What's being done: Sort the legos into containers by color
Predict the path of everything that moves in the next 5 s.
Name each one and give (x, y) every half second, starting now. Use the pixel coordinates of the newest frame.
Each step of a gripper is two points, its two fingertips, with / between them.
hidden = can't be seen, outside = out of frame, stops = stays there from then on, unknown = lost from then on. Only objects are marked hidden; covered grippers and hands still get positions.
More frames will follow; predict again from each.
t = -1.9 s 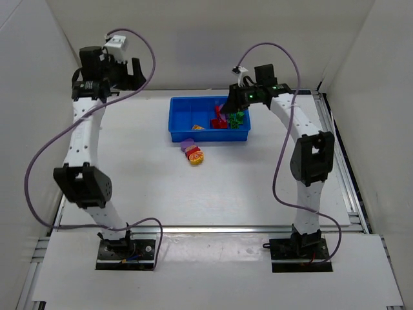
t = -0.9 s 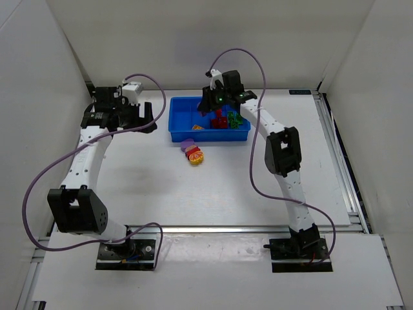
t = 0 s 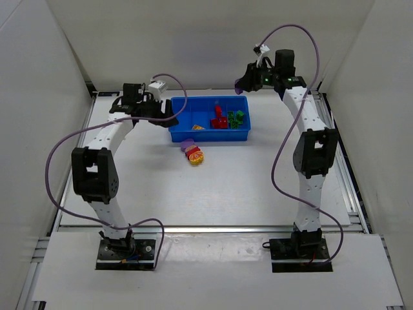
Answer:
small purple lego brick: (239, 87) (236, 87) (239, 88) (234, 85) (199, 100) (180, 113) (181, 124) stops
robot's left gripper: (166, 117)/(178, 122) (180, 105)/(189, 109) (190, 113)/(199, 116) (180, 106)/(192, 108) (149, 80)/(166, 81) (140, 97)/(157, 97) (141, 100)/(158, 100) (149, 107)/(166, 110) (145, 112)/(163, 118) (134, 126)/(156, 132) (133, 136)/(154, 140)
robot's right gripper: (235, 85)/(239, 83) (233, 86)/(236, 84) (236, 87)/(240, 85) (230, 85)/(234, 82) (188, 96)/(191, 94) (177, 113)/(179, 111) (176, 116)/(182, 110) (185, 114)/(191, 107) (196, 145)/(205, 133) (195, 167)/(211, 158) (186, 166)/(202, 156)

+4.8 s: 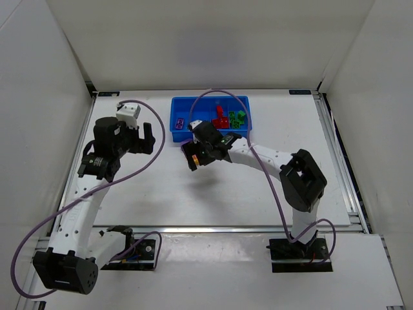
purple flower-shaped lego: (187, 145) hidden hidden hidden (195, 154) (195, 155) (193, 159) (190, 160) (186, 157) (183, 152) (181, 134)
purple lego with brown print: hidden hidden hidden hidden (199, 160) (201, 160) (200, 163) (197, 164) (193, 163) (197, 167) (204, 168)
red rounded lego: (193, 152) (193, 152) (193, 152) (194, 153) (201, 160) (205, 164) (205, 167) (202, 168) (198, 166) (201, 170) (208, 171)
yellow rounded lego with orange print: (196, 158) (196, 158) (196, 158) (197, 159) (204, 164) (209, 167) (209, 170) (206, 170) (203, 168) (206, 172) (213, 172)
robot's left gripper: (132, 134)/(154, 138) (135, 137)/(156, 142) (137, 139)/(158, 144) (138, 140)/(158, 144) (139, 140)/(160, 144) (168, 152)/(179, 157) (180, 153)/(185, 153) (181, 154)/(186, 154) (182, 155)/(186, 155) (183, 154)/(185, 154) (177, 129)/(181, 130)
robot's right gripper: (190, 167)/(207, 158) (187, 167)/(203, 157) (189, 161)/(204, 151) (187, 163)/(201, 152) (194, 165)/(203, 157) (207, 170)/(215, 158) (205, 180)/(210, 165) (203, 178)/(208, 163) (198, 176)/(203, 160) (200, 178)/(204, 162) (210, 185)/(214, 169)

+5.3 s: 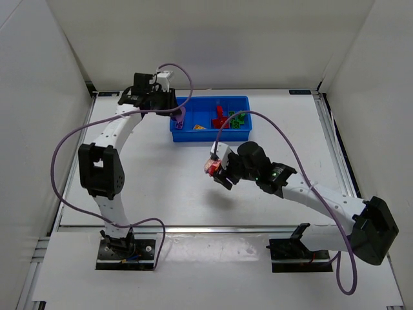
purple flower-shaped lego: (179, 114) (181, 119) (185, 127) (185, 127) (185, 127) (185, 127) hidden hidden hidden (185, 127) (185, 127)
purple lego with brown print: (209, 165) (211, 158) (211, 157) (202, 146) (195, 144) (189, 150) (185, 142) (179, 130) (177, 129) (169, 135) (163, 137)
red rounded lego: (214, 167) (215, 161) (215, 159) (206, 149) (200, 147) (194, 151) (190, 144) (185, 132) (182, 131) (174, 136) (168, 138)
yellow rounded lego with orange print: (218, 169) (219, 163) (219, 162) (211, 151) (205, 149) (199, 153) (203, 158) (209, 165) (210, 150) (203, 118) (204, 114)
robot's left gripper: (175, 111)/(181, 112) (176, 112)/(186, 114) (181, 109)/(191, 113) (186, 143)/(186, 141) (190, 144)/(190, 142) (190, 144)/(191, 142) (190, 142)/(191, 141) (179, 123)/(180, 123) (179, 125)/(180, 124) (166, 127)/(168, 127) (161, 130)/(163, 129)
robot's right gripper: (214, 179)/(220, 164) (215, 170)/(223, 157) (214, 170)/(221, 156) (205, 160)/(212, 145) (200, 158)/(206, 143) (194, 163)/(199, 147) (195, 161)/(200, 145) (205, 171)/(210, 155) (209, 163)/(217, 149) (193, 115)/(204, 106) (195, 118)/(204, 112)

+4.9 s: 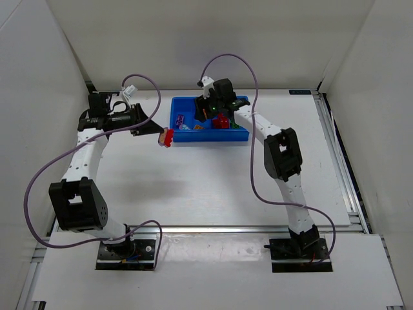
purple lego with brown print: (163, 137) (163, 137) (163, 138) (165, 132) (166, 129) (167, 130) (168, 131) (166, 134) (164, 132) (174, 121) (180, 120)
red rounded lego: (168, 138) (168, 138) (169, 138) (171, 133) (172, 131) (173, 131) (173, 133) (182, 141) (199, 141) (218, 135) (231, 130)
robot's left gripper: (162, 130)/(164, 129) (161, 130)/(163, 129) (162, 130)/(164, 130) (165, 124)/(165, 124) (167, 122)/(167, 122) (168, 122)/(168, 122) (169, 124)/(169, 123) (169, 129)/(169, 129) (160, 126)/(162, 125) (173, 111)/(178, 111) (175, 111)/(184, 111)
robot's right gripper: (195, 117)/(205, 111) (193, 121)/(204, 113) (207, 108)/(211, 106) (186, 127)/(185, 127) (179, 132)/(178, 133) (175, 130)/(174, 130) (172, 134)/(172, 134) (179, 143)/(179, 143) (196, 142)/(196, 142) (219, 136)/(221, 135) (230, 131)/(232, 131)

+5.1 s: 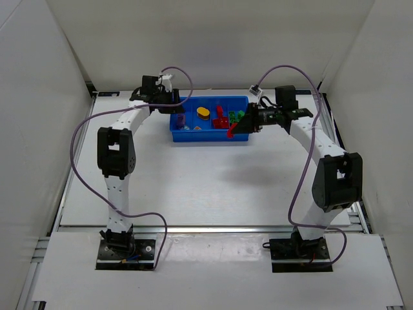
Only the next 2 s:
red rounded lego: (232, 130) (228, 120) (220, 117) (223, 121) (223, 121)
robot's left gripper: (176, 111)/(185, 111) (171, 84)/(182, 85) (146, 93)/(163, 98) (138, 112)/(158, 115) (139, 134)/(157, 134)
robot's right gripper: (230, 131)/(233, 130) (227, 117)/(230, 116) (216, 121)/(221, 118) (216, 122)/(229, 114) (253, 104)/(270, 95)

